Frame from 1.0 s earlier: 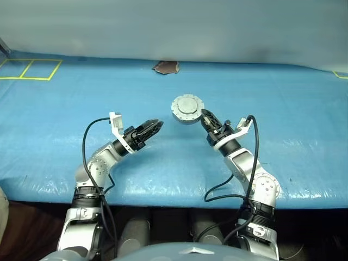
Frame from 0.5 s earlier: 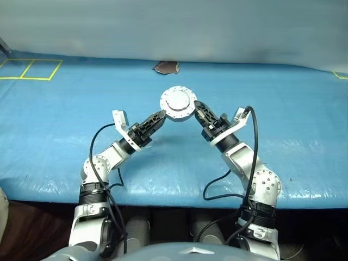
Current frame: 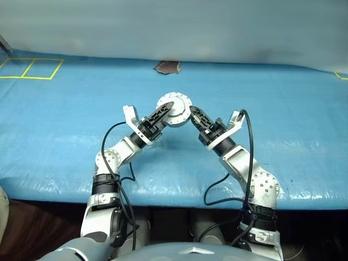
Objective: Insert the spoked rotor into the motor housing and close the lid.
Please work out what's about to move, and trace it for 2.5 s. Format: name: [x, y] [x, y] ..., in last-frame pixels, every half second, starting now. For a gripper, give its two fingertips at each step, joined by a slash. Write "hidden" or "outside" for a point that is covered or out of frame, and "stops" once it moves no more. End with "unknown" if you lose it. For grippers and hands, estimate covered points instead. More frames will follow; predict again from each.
round silver motor housing: [174, 110] [172, 111] [165, 112] [127, 106] [118, 111] [114, 115]
left gripper: [173, 102]/[172, 110] [176, 103]/[174, 111] [169, 105]/[167, 112] [130, 98]/[129, 107] [122, 99]/[118, 109] [97, 92]/[84, 105]
right gripper: [190, 106]/[190, 113] [188, 107]/[188, 114] [188, 110]/[187, 118] [191, 130]/[181, 135] [190, 134]/[178, 140] [190, 133]/[178, 139]

